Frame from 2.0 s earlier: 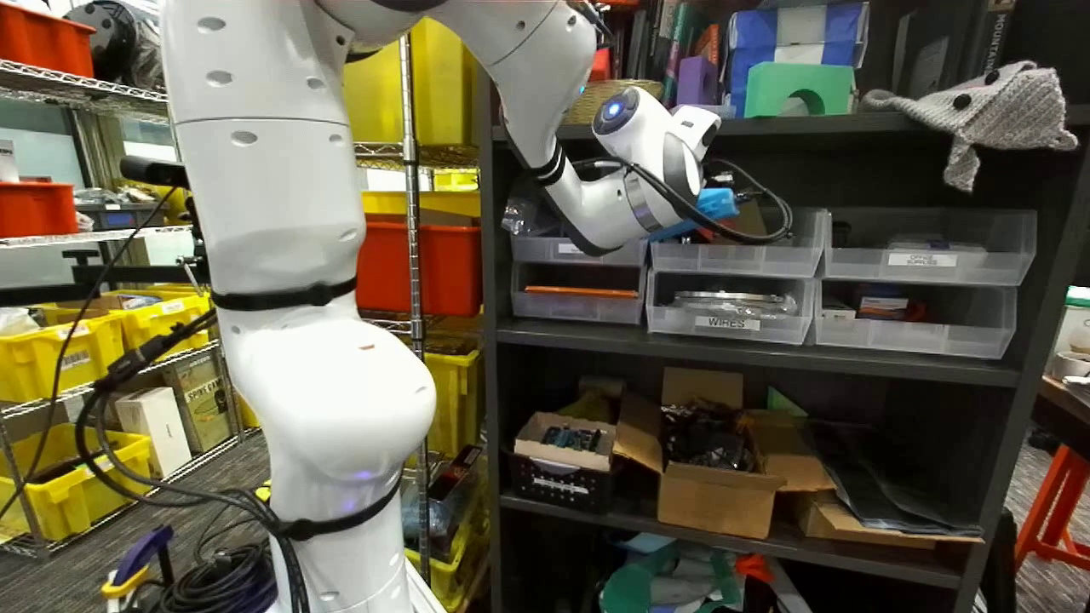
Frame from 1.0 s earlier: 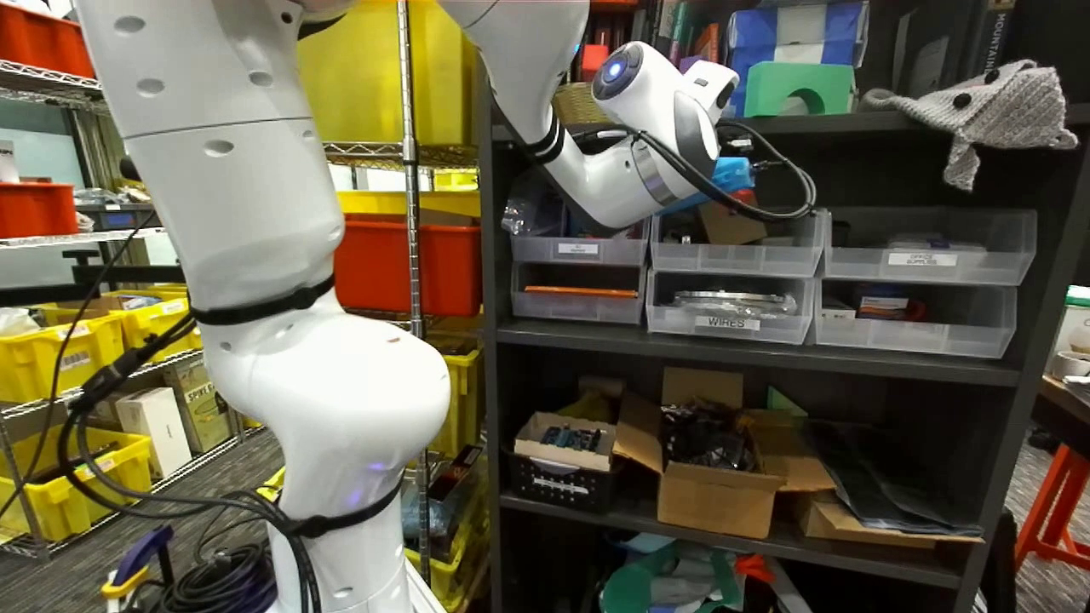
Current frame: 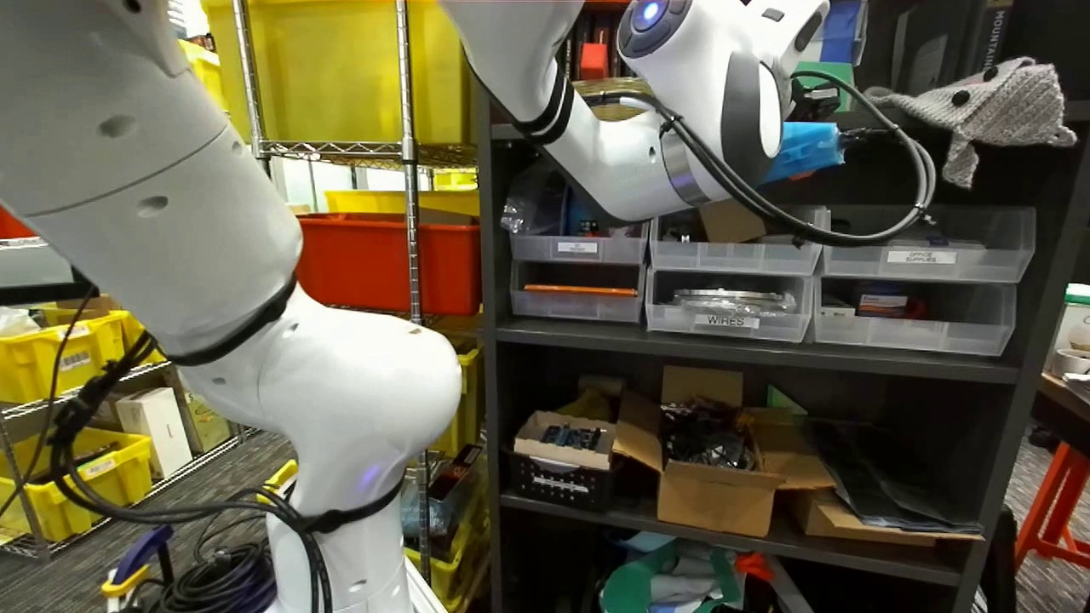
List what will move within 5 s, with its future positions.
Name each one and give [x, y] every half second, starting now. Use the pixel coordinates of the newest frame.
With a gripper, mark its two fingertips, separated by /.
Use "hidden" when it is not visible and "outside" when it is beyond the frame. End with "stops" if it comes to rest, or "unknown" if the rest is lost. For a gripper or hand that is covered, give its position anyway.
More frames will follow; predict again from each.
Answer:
orange block: hidden hidden hidden hidden hidden hidden [554, 36] [538, 87] [526, 76] [530, 89] [532, 87]
gripper: [803, 136]/[802, 136] [796, 82]/[795, 82] [729, 30]/[728, 31] outside outside outside [538, 27]/[538, 29] [524, 79]/[523, 80] [510, 63]/[510, 64] [519, 77]/[519, 77] [527, 80]/[526, 81]

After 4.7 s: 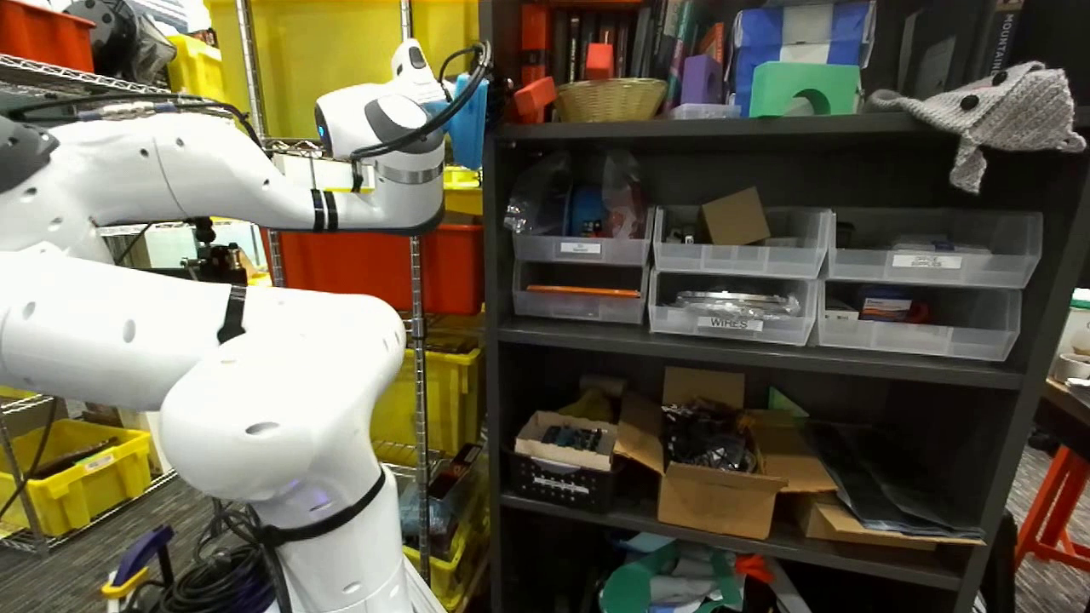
orange block: [533, 97] [531, 81] [532, 61] [560, 28] [591, 6] hidden hidden hidden [528, 6] [532, 21] [554, 36]
gripper: [522, 85]/[522, 86] [522, 76]/[522, 77] [518, 53]/[517, 54] [538, 15]/[538, 16] outside outside outside outside [518, 0]/[518, 2] [518, 14]/[518, 15] [545, 34]/[545, 35]

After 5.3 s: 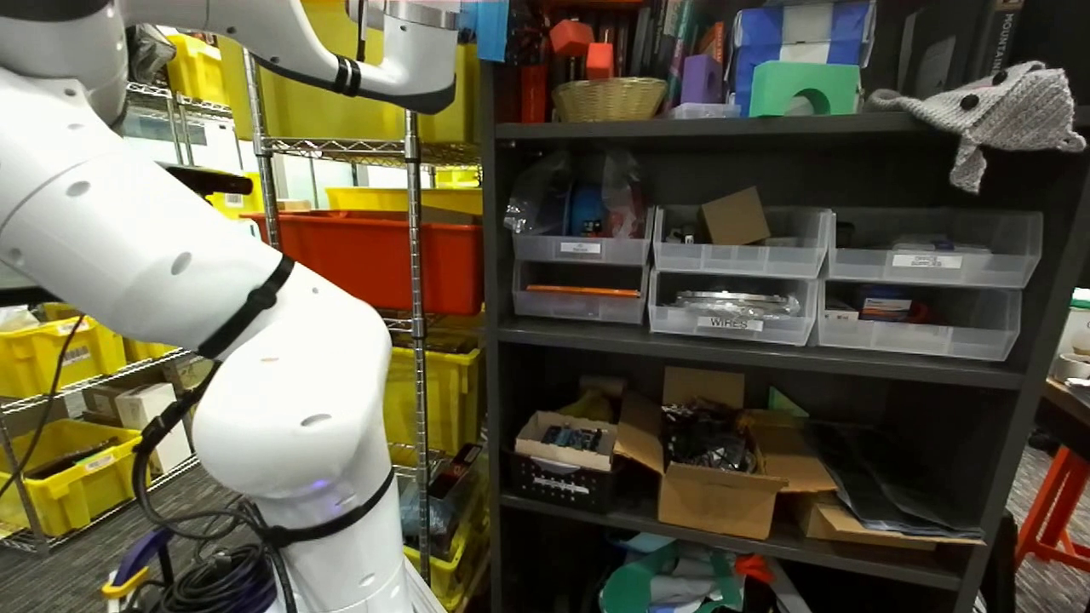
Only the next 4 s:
orange block: [571, 37] [584, 41] [596, 44] [597, 45] [598, 46] [598, 46] hidden [598, 46] [598, 46]
gripper: [561, 32]/[561, 33] [585, 32]/[585, 34] [596, 14]/[590, 47] outside/[579, 46] outside/[577, 44] outside/[607, 65] [700, 57]/[666, 126] [732, 140]/[688, 193] [760, 190]/[709, 227]

